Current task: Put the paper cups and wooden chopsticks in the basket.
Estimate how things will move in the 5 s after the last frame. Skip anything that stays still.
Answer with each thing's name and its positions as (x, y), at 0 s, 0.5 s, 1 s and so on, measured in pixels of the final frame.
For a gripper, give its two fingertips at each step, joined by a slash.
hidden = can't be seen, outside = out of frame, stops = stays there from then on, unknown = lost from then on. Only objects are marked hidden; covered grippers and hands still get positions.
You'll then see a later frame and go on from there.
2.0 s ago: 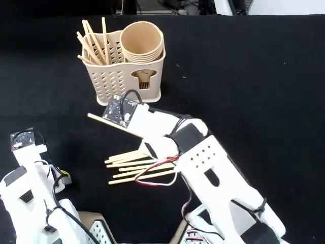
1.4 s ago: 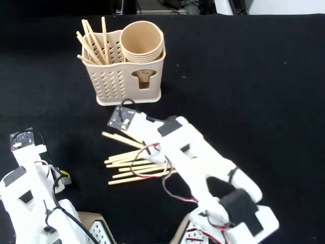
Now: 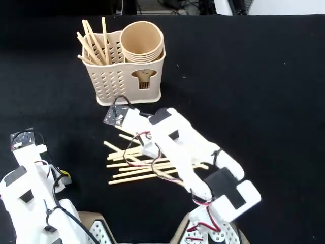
wooden chopstick: (146, 165) (140, 176) (134, 188) (127, 200) stops
wooden chopstick: (164, 151) (144, 116) (124, 80) (104, 45) (94, 22) (99, 30) (101, 53) (99, 55) stops
wooden chopstick: (157, 145) (140, 115) (124, 84) (107, 53) (95, 28) (99, 35) (99, 56) stops
right gripper: (144, 147)/(147, 141) (132, 118)/(136, 112) (120, 88)/(125, 83) (109, 59)/(114, 54) (77, 7)/(85, 4) (84, 10)/(92, 7) (94, 33)/(106, 27) (117, 55)/(129, 49) (134, 128)/(142, 118) (131, 183)/(136, 170) (129, 199)/(134, 185)

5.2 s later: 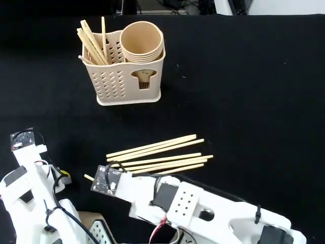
wooden chopstick: (127, 200) (127, 200) (129, 198) (131, 194) (134, 192) (136, 190) (139, 187) (145, 184) (151, 181) (156, 178) (156, 172)
right gripper: (130, 200)/(135, 187) (128, 206)/(132, 192) (126, 201)/(129, 190) (125, 194)/(127, 187) (125, 192)/(127, 187) (127, 191)/(129, 184) (128, 191)/(132, 180) (134, 187)/(138, 175) (140, 182)/(145, 170) (146, 178)/(152, 165) (147, 172)/(152, 161)

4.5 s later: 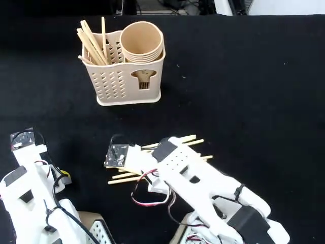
wooden chopstick: (156, 178) (156, 172) (155, 165) (154, 159) (156, 156) (157, 152) (154, 141) (154, 135) (149, 156) (155, 154) (154, 154)
wooden chopstick: (156, 174) (155, 168) (154, 163) (153, 158) (155, 155) (157, 151) (154, 140) (154, 134) (149, 155) (157, 155) (156, 155)
wooden chopstick: (160, 168) (159, 165) (158, 163) (156, 160) (157, 157) (158, 154) (156, 143) (157, 137) (152, 157) (157, 157) (157, 158)
right gripper: (146, 178)/(152, 165) (147, 172)/(152, 161) (148, 166)/(152, 158) (149, 160)/(152, 154) (150, 156)/(153, 151) (151, 152)/(153, 148) (149, 140)/(151, 136) (148, 133)/(150, 129) (142, 155)/(144, 150) (146, 155)/(149, 148) (137, 161)/(143, 147)

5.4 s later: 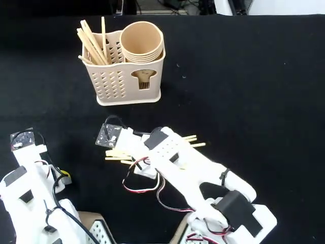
wooden chopstick: (154, 154) (153, 155) (150, 157) (146, 156) (133, 141) (120, 124) (105, 98) (91, 59) (83, 22) (90, 26) (86, 32)
wooden chopstick: (156, 155) (154, 156) (153, 157) (149, 156) (137, 141) (124, 125) (110, 102) (101, 71) (94, 40) (96, 38) (93, 45)
wooden chopstick: (157, 158) (154, 160) (153, 161) (150, 162) (142, 156) (137, 150) (129, 150) (134, 145) (141, 140) stops
wooden chopstick: (168, 168) (167, 167) (163, 175) (161, 181) (162, 184) stops
right gripper: (138, 165)/(145, 148) (138, 161)/(141, 152) (136, 159)/(139, 152) (132, 153)/(135, 148) (122, 137)/(124, 132) (108, 120)/(111, 115) (94, 93)/(98, 89) (77, 49)/(83, 44) (65, 5)/(73, 2) (73, 8)/(80, 5) (83, 33)/(93, 28)

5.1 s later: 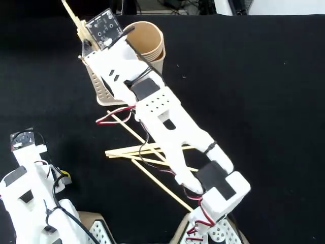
wooden chopstick: (84, 33) (91, 45) (96, 56) stops
wooden chopstick: (92, 47) (95, 50) (97, 54) stops
wooden chopstick: (163, 186) (163, 186) (163, 186) (163, 186) (163, 186) (163, 186) (163, 186) (163, 186) (163, 184) (159, 177) (156, 173)
right gripper: (85, 39)/(96, 34) (111, 84)/(121, 76) (136, 131)/(146, 121) (145, 170)/(151, 158) (149, 180)/(155, 167) (150, 182)/(155, 168) (148, 184)/(153, 172) (150, 184)/(153, 176) (146, 182)/(148, 177) (140, 175)/(144, 166) (136, 170)/(142, 156)

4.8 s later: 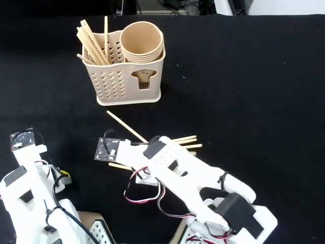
wooden chopstick: (156, 173) (156, 173) (156, 172) (156, 172) (147, 166) (130, 140) (120, 125) (93, 67) (88, 32) (98, 18) (104, 24)
wooden chopstick: (149, 157) (149, 156) (149, 156) (153, 171) (143, 164) (126, 137) (117, 124) (89, 65) (85, 31) (96, 18) (103, 23)
wooden chopstick: (155, 151) (155, 151) (155, 151) (152, 164) (141, 163) (129, 143) (128, 147) (126, 154) (125, 157) stops
right gripper: (137, 171)/(142, 158) (134, 169)/(141, 152) (136, 170)/(142, 154) (137, 171)/(140, 163) (129, 163)/(131, 158) (113, 134)/(115, 129) (102, 118)/(105, 113) (84, 68)/(91, 61) (80, 27)/(88, 23) (86, 4)/(94, 3) (96, 20)/(105, 16)

